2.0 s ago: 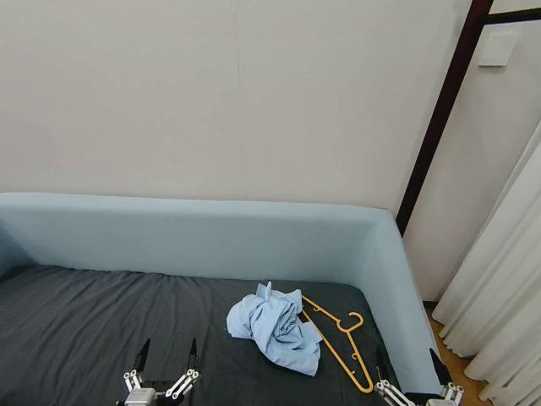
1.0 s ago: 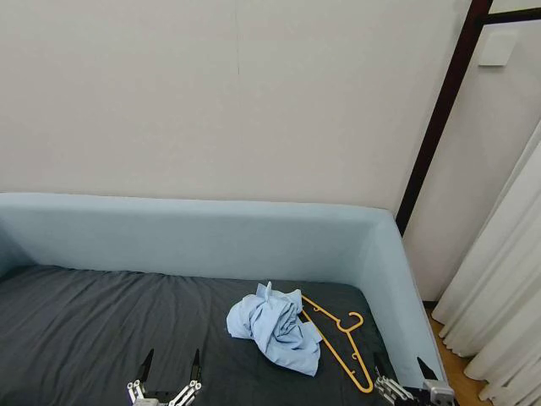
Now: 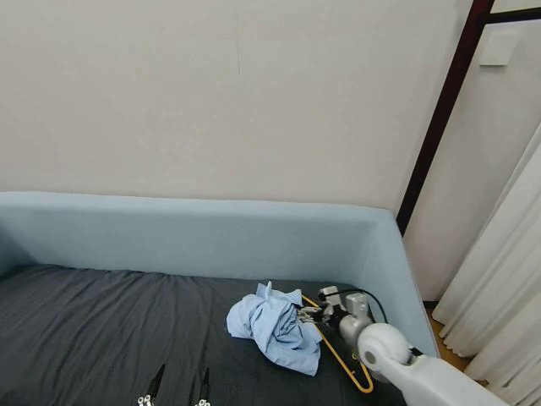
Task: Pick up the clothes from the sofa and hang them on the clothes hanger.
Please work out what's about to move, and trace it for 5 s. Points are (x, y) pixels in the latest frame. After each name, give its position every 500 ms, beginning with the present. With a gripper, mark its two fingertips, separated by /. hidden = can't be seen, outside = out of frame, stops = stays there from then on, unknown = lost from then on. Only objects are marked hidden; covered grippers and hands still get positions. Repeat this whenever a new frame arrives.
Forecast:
light blue shirt: (276, 327) (276, 327) (276, 327) (276, 327) (273, 314) (256, 264) (227, 253) (273, 272) (289, 307) (252, 347) (251, 343)
robot's left gripper: (165, 368)/(205, 370) (161, 373)/(203, 374) (158, 374)/(199, 375) (157, 376)/(198, 376) (154, 374)/(195, 372) (152, 369)/(193, 365) (145, 370)/(187, 363) (148, 369)/(190, 365) (147, 370)/(189, 366) (148, 380)/(190, 375) (147, 389)/(189, 384)
robot's right gripper: (322, 298)/(297, 304) (289, 313)/(265, 319) (282, 317)/(268, 319) (273, 320)/(272, 320) (273, 291)/(273, 291) (261, 194)/(261, 194) (235, 153)/(235, 153) (294, 188)/(294, 188) (300, 218)/(300, 218) (269, 269)/(269, 270) (248, 256)/(248, 256)

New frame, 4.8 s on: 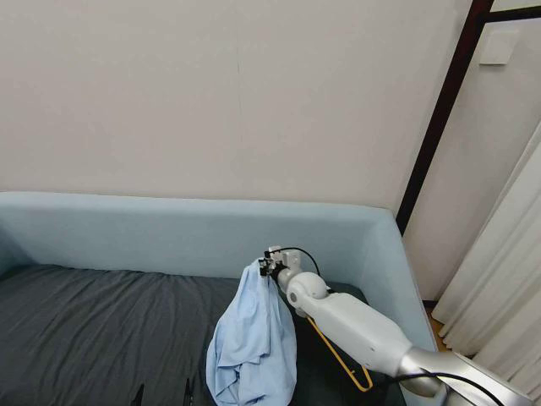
light blue shirt: (253, 343) (249, 343) (249, 343) (249, 343) (249, 343) (250, 343) (249, 342) (248, 341) (246, 340) (243, 337) (241, 335)
robot's left gripper: (144, 388)/(186, 382) (148, 390)/(190, 384) (150, 387)/(192, 383) (150, 388)/(191, 385) (150, 389)/(192, 386) (148, 387)/(190, 384) (150, 388)/(192, 385) (155, 389)/(197, 389) (172, 383)/(211, 390) (194, 364)/(231, 375) (200, 349)/(234, 356)
robot's right gripper: (259, 259)/(259, 259) (250, 266)/(244, 268) (294, 274)/(278, 288) (336, 331)/(322, 358) (312, 353)/(298, 381) (308, 328)/(291, 352) (300, 335)/(290, 353) (289, 339)/(286, 343) (284, 313)/(284, 313) (255, 285)/(255, 285) (247, 282)/(247, 283)

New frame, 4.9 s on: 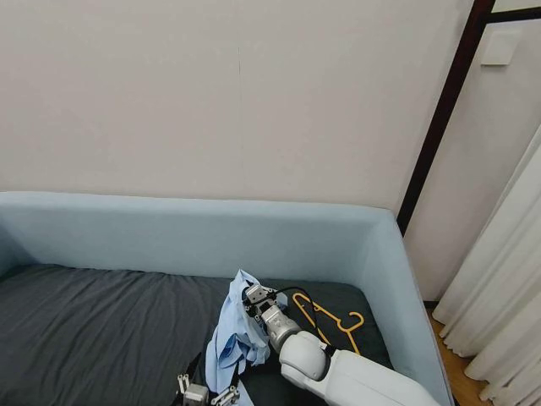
light blue shirt: (241, 335) (241, 335) (241, 335) (241, 335) (241, 335) (239, 335) (234, 333) (219, 329) (211, 328) (205, 328) (206, 327)
robot's left gripper: (201, 356)/(236, 363) (211, 334)/(243, 340) (240, 344)/(270, 345) (252, 343)/(280, 342) (262, 343)/(278, 341) (253, 341)/(253, 341) (213, 309)/(213, 309) (200, 265)/(200, 265) (202, 250)/(202, 250) (197, 243)/(197, 243) (196, 243)/(196, 243)
robot's right gripper: (247, 282)/(246, 283) (251, 279)/(250, 279) (257, 280)/(257, 280) (255, 285)/(255, 285) (255, 285)/(255, 285) (261, 285)/(261, 285) (259, 283)/(259, 283) (259, 284)/(247, 288) (272, 295)/(245, 301) (273, 311)/(250, 315) (267, 322)/(252, 324)

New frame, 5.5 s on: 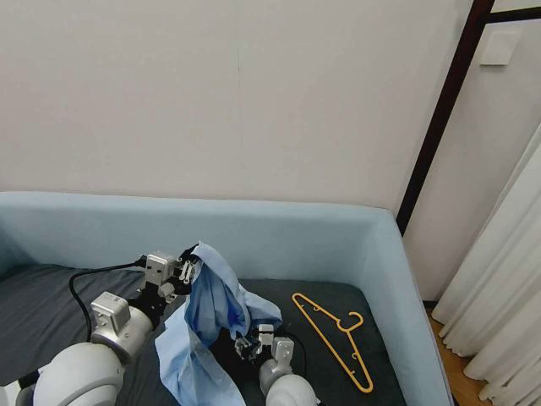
light blue shirt: (207, 329) (210, 325) (214, 322) (225, 298) (250, 243) (261, 217) (252, 233) (243, 249) (242, 304) (243, 349) (244, 349)
robot's left gripper: (198, 247)/(198, 247) (197, 248)/(197, 248) (193, 252)/(193, 252) (183, 227)/(183, 227) (218, 223)/(218, 223) (214, 127)/(214, 127) (186, 119)/(186, 119) (150, 133)/(150, 133) (176, 231)/(176, 231) (199, 294)/(199, 294) (199, 291)/(199, 291)
robot's right gripper: (255, 333)/(240, 333) (248, 331)/(242, 330) (252, 334)/(251, 334) (277, 284)/(277, 284) (296, 225)/(296, 225) (306, 155)/(306, 155) (301, 159)/(301, 159) (297, 171)/(297, 171) (282, 259)/(282, 259) (261, 321)/(261, 321) (279, 324)/(279, 324)

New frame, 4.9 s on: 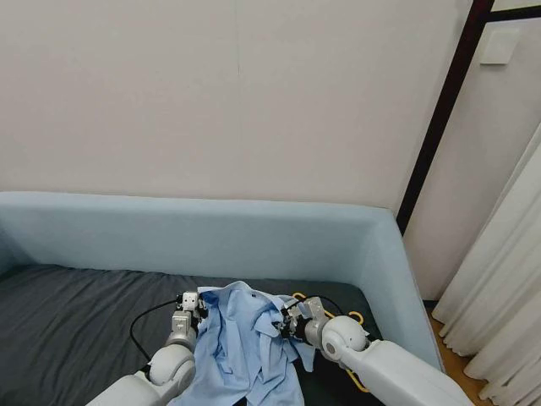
light blue shirt: (243, 350) (245, 346) (227, 333) (230, 343) (232, 341) (233, 345) (236, 346) stops
robot's left gripper: (200, 292)/(200, 292) (199, 286)/(199, 286) (177, 251)/(177, 251) (194, 267)/(194, 267) (196, 251)/(196, 251) (194, 265)/(194, 265) (196, 273)/(196, 273) (199, 279)/(200, 279) stops
robot's right gripper: (272, 321)/(272, 321) (285, 292)/(285, 292) (249, 256)/(249, 256) (284, 318)/(284, 318) (293, 299)/(294, 299) (303, 303)/(305, 309) (319, 284)/(319, 306) (360, 323)/(336, 330) (357, 330)/(338, 333) (357, 341)/(350, 342) (354, 340)/(352, 340)

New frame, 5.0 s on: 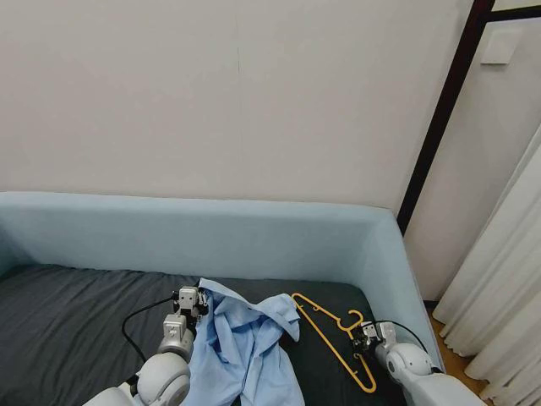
light blue shirt: (239, 348) (242, 345) (240, 346) (241, 348) (243, 350) (241, 349) (241, 338) (249, 327) (241, 329) (235, 329) (236, 327)
orange clothes hanger: (338, 339) (348, 293) (334, 309) (309, 323) (280, 328) (270, 317) (270, 294) (275, 276) (262, 277) (260, 275) (270, 267)
robot's left gripper: (201, 282)/(201, 282) (201, 277)/(201, 277) (200, 274)/(200, 274) (201, 269)/(201, 269) (204, 289)/(204, 289) (217, 297)/(217, 297) (253, 271)/(253, 271) (269, 273)/(269, 273) (260, 276)/(260, 276) (233, 295)/(244, 299) (210, 234)/(236, 251)
robot's right gripper: (354, 340)/(352, 340) (367, 295)/(366, 296) (359, 301)/(358, 302) (338, 338)/(337, 340) (306, 334)/(304, 335) (304, 316)/(303, 317) (296, 291)/(295, 292) (303, 270)/(302, 271) (285, 271)/(284, 272) (290, 265)/(289, 266) (295, 261)/(294, 262)

